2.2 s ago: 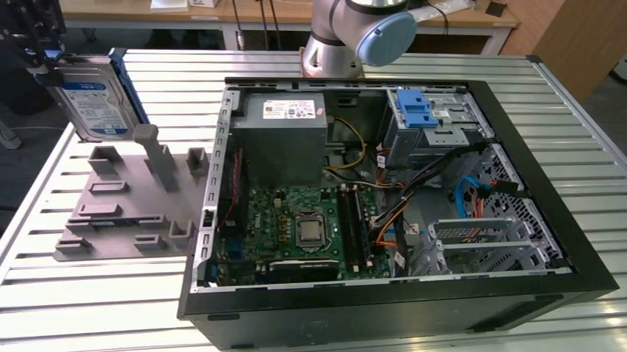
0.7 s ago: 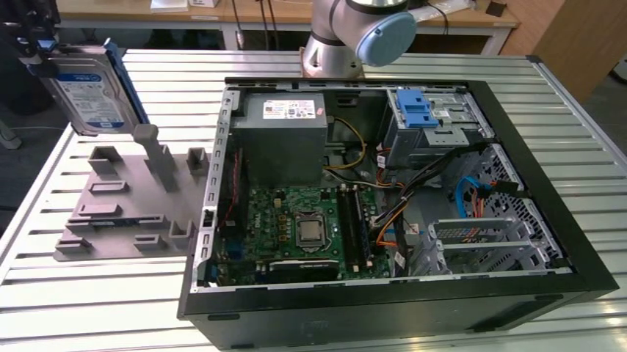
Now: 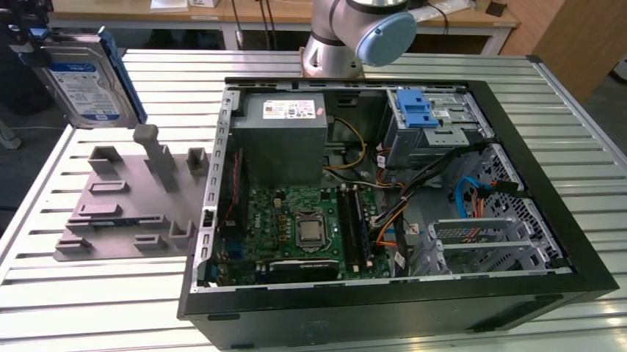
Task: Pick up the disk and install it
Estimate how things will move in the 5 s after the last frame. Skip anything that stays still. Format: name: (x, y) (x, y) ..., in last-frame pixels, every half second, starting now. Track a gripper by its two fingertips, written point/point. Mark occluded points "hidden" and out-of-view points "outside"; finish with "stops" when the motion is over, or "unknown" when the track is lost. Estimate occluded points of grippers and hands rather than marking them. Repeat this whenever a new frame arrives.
hard disk in blue caddy: (86, 80) (84, 76) (81, 72) (79, 67) (77, 64) (75, 61) (74, 58) (72, 56) (72, 54) (71, 52) (69, 49)
gripper: (57, 60)/(48, 71) (54, 55)/(45, 66) (51, 50)/(41, 61) (49, 46)/(39, 57) (46, 42)/(36, 53) (44, 38)/(34, 49) (42, 35)/(32, 47) (40, 33)/(30, 44) (39, 31)/(29, 42) stops

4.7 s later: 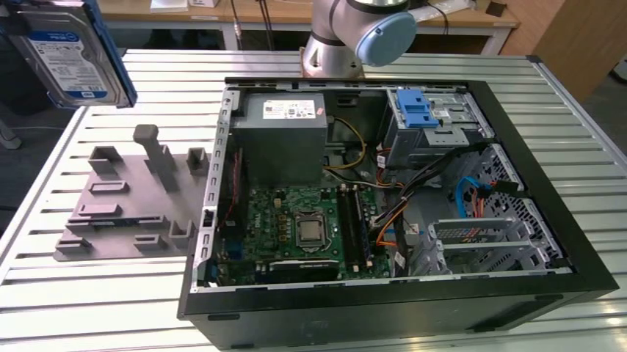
hard disk in blue caddy: (71, 52) (68, 48) (66, 44) (63, 38) (59, 33) (56, 37) (56, 39) (61, 40) (66, 41) (71, 42) (77, 42)
gripper: (38, 29)/(27, 40) (36, 26)/(25, 37) (33, 21)/(22, 32) (28, 14)/(17, 25) (25, 9)/(13, 20) (22, 11)/(10, 22) (18, 16)/(5, 27) (19, 17)/(7, 29) (28, 17)/(16, 29) (36, 17)/(24, 29) (42, 17)/(30, 29)

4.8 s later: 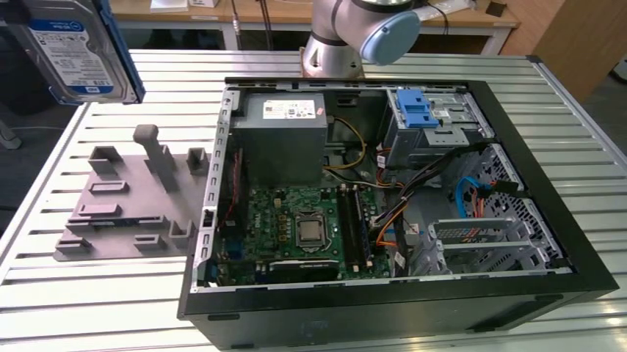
hard disk in blue caddy: (74, 42) (80, 43) (86, 43) (91, 43) (95, 43) (99, 44) (103, 44) (107, 45) (111, 45) (116, 45) (120, 46)
gripper: (39, 17)/(28, 29) (45, 18)/(34, 29) (51, 18)/(40, 29) (57, 18)/(46, 29) (62, 18)/(51, 29) (66, 18)/(56, 29) (71, 18)/(61, 29) (74, 19)/(64, 30) (75, 20)/(65, 32) (78, 20)/(68, 32) (84, 21)/(75, 32)

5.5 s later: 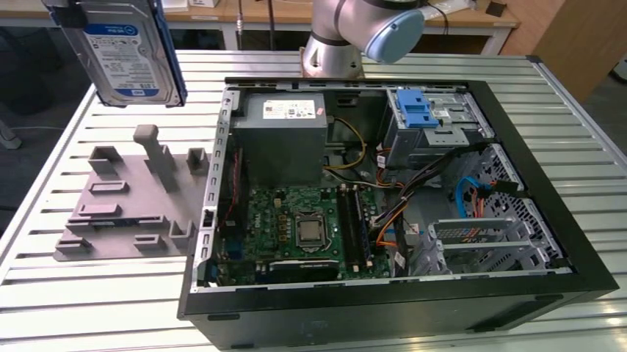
hard disk in blue caddy: (124, 46) (129, 47) (133, 48) (134, 45) (133, 41) (132, 37) (131, 35) (128, 39) (127, 42) stops
gripper: (91, 21)/(82, 32) (98, 21)/(90, 32) (103, 21)/(95, 33) (104, 24)/(96, 36) (103, 20)/(95, 32) (99, 8)/(89, 19) (97, 6)/(87, 18) (94, 11)/(84, 23) (93, 12)/(83, 25) stops

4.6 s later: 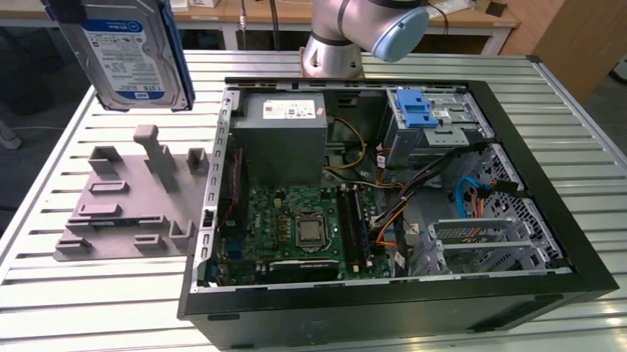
hard disk in blue caddy: (126, 45) (131, 45) (139, 45) (148, 45) (156, 45) (163, 45) (170, 45) (176, 46) (177, 48) (179, 52) (189, 54)
gripper: (91, 16)/(81, 28) (95, 16)/(85, 29) (104, 16)/(95, 29) (115, 16)/(106, 29) (122, 16)/(114, 29) (129, 16)/(121, 29) (137, 16)/(129, 29) (144, 16)/(137, 29) (145, 19)/(138, 32) (145, 23)/(138, 37) (155, 25)/(148, 38)

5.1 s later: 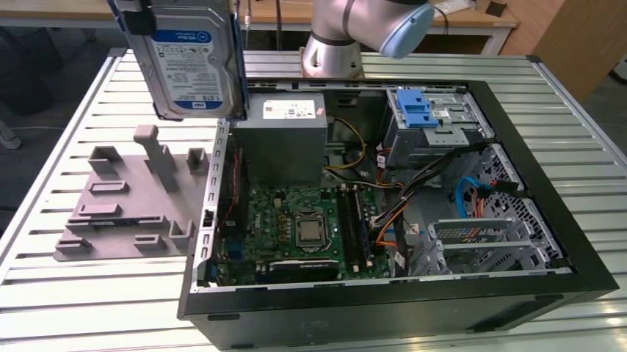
hard disk in blue caddy: (191, 54) (206, 54) (222, 55) (239, 56) (254, 56) (264, 56) (273, 56) (281, 56) (288, 56) (295, 56) (302, 56)
gripper: (157, 25)/(150, 38) (172, 25)/(166, 39) (189, 26)/(184, 39) (208, 26)/(204, 39) (224, 26)/(221, 40) (234, 26)/(231, 40) (243, 26)/(241, 40) (252, 26)/(250, 40) (259, 27)/(258, 40) (267, 27)/(266, 40) (273, 27)/(273, 40)

